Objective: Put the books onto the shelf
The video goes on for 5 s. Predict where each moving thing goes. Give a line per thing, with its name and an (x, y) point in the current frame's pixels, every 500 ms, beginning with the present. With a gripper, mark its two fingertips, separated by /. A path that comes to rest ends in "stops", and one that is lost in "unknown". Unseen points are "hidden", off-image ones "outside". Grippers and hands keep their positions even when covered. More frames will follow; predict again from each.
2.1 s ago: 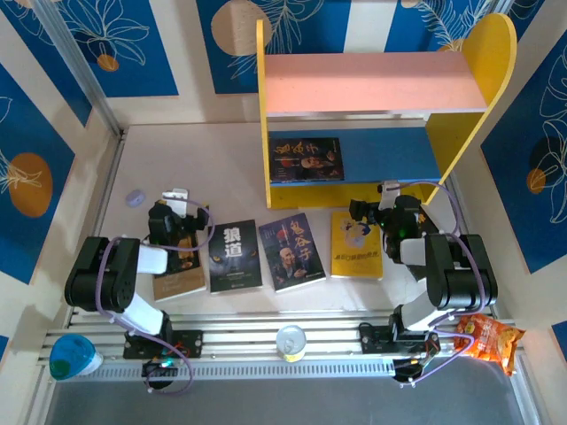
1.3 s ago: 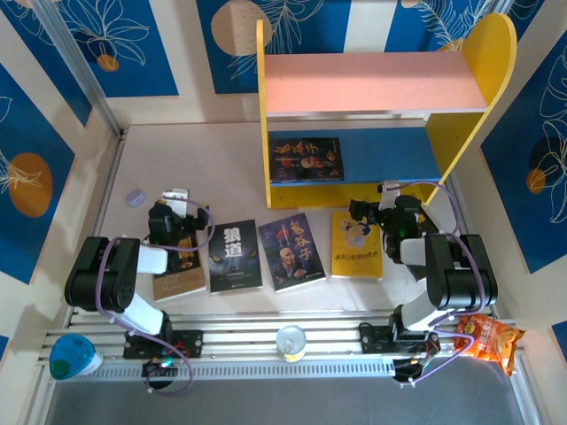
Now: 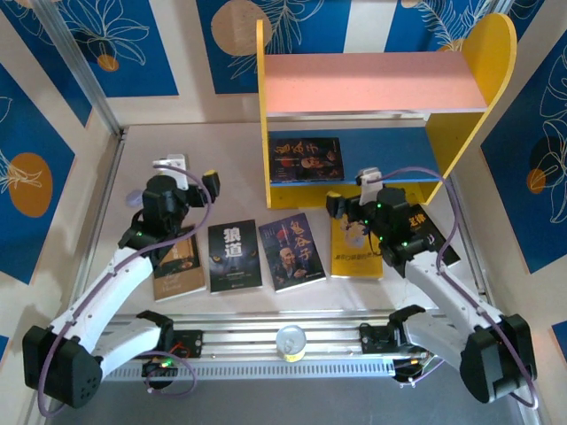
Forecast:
robot's left gripper: (176, 173)/(211, 172) (212, 219)/(244, 217) (237, 246)/(267, 244) (249, 250)/(279, 248) (261, 250)/(289, 249) (265, 251)/(293, 250) (266, 255)/(295, 254) (267, 256)/(295, 255) (270, 255)/(298, 254) (270, 252)/(299, 251) (268, 250)/(298, 250)
robot's right gripper: (332, 193)/(362, 185) (313, 232)/(334, 229) (303, 244)/(320, 243) (301, 246)/(316, 247) (305, 244)/(321, 245) (306, 245)/(319, 246) (312, 242)/(318, 243) (312, 241)/(319, 242) (312, 243)/(318, 244) (312, 245)/(320, 246) (310, 249)/(318, 250)

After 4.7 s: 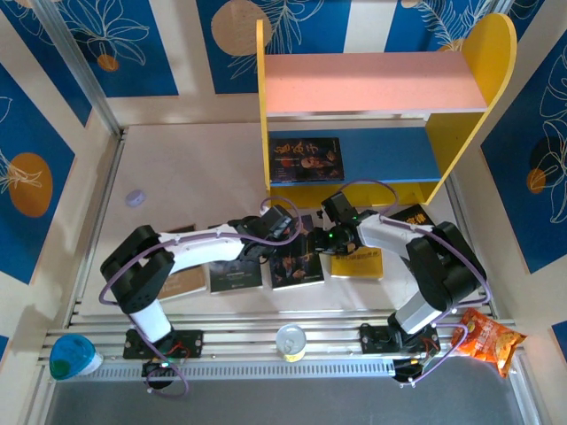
dark purple book with portrait: (294, 251) (294, 252) (294, 252) (286, 252) (272, 253) (265, 254) (267, 253) (271, 252) (273, 242) (255, 227) (232, 203)
robot's left gripper: (271, 248)/(301, 248) (265, 251)/(296, 250) (269, 251)/(298, 250) (265, 242)/(293, 241) (246, 250)/(275, 248) (240, 254)/(270, 251) (244, 255)/(270, 252) (255, 249)/(270, 247) (271, 242)/(275, 242) (256, 227)/(260, 227) (226, 206)/(230, 204)
robot's right gripper: (309, 248)/(320, 249) (311, 250)/(317, 251) (312, 250)/(316, 250) (305, 250)/(307, 250) (289, 250)/(291, 250) (286, 250)/(287, 250) (285, 251)/(287, 251) (286, 250)/(291, 250) (287, 247)/(298, 248) (291, 223)/(305, 224) (284, 219)/(299, 226)

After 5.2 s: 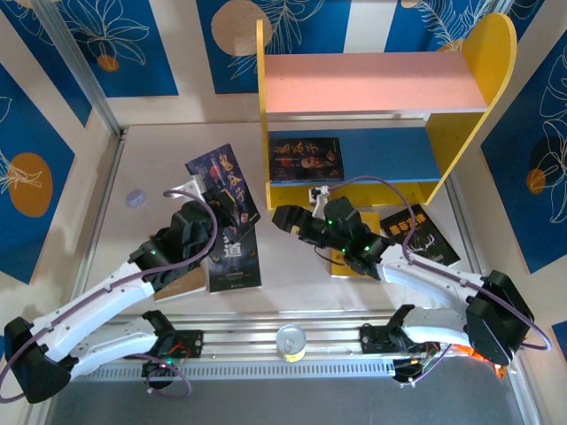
dark purple book with portrait: (223, 192) (220, 169) (220, 168) (219, 166) (221, 169) (245, 175) (293, 187) (312, 184) (322, 177) (319, 167) (316, 158)
robot's left gripper: (222, 195)/(225, 193) (219, 174)/(222, 172) (220, 174)/(223, 172) (222, 172)/(224, 170) (221, 175)/(226, 170) (204, 165)/(228, 156) (207, 169)/(235, 168) (215, 176)/(243, 177) stops
robot's right gripper: (273, 213)/(288, 220) (258, 191)/(271, 202) (250, 189)/(259, 203) (249, 185)/(252, 193) (255, 184)/(255, 186) (276, 184)/(277, 185) (327, 187)/(328, 187) (352, 183)/(353, 184) (354, 175)/(355, 176) (352, 164)/(352, 166) (345, 155)/(345, 156)

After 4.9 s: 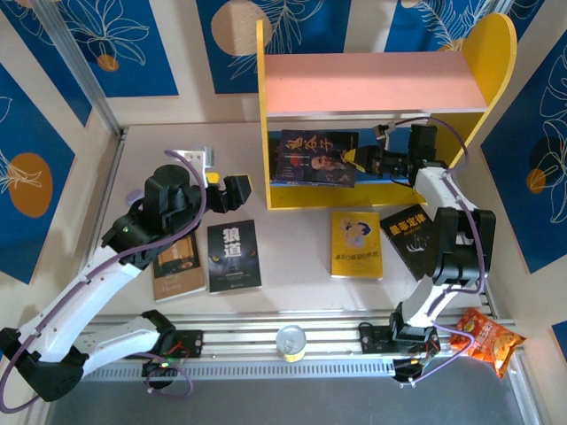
robot's right gripper: (346, 157)/(346, 158) (342, 152)/(342, 153) (338, 151)/(338, 152) (338, 149)/(339, 151) (338, 149)/(342, 154) (341, 158)/(348, 163) (344, 157)/(354, 164) (337, 171)/(347, 176) (336, 168)/(346, 173) (334, 163)/(345, 168) (332, 158)/(343, 163)

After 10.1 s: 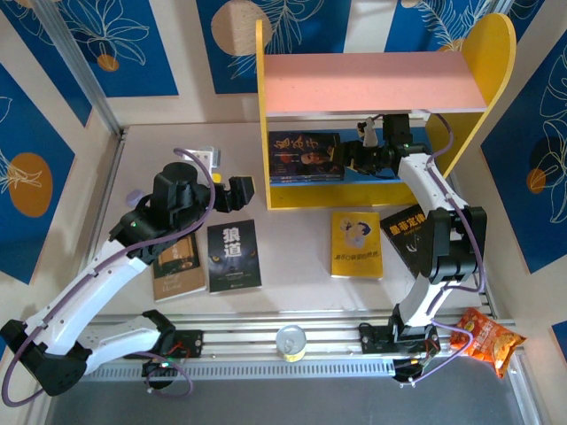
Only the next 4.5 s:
robot's left gripper: (221, 176)/(249, 178) (220, 177)/(249, 180) (220, 177)/(249, 180) (220, 177)/(249, 180) (220, 177)/(249, 180) (220, 177)/(249, 180) (220, 177)/(249, 180) (221, 211)/(249, 212) (213, 248)/(238, 246) (208, 255)/(233, 254)
robot's right gripper: (330, 158)/(341, 163) (330, 158)/(341, 163) (330, 159)/(341, 163) (330, 160)/(341, 164) (330, 161)/(341, 164) (332, 161)/(343, 165) (338, 165)/(349, 170) (334, 200)/(347, 203) (296, 234)/(309, 237) (280, 244)/(293, 246)

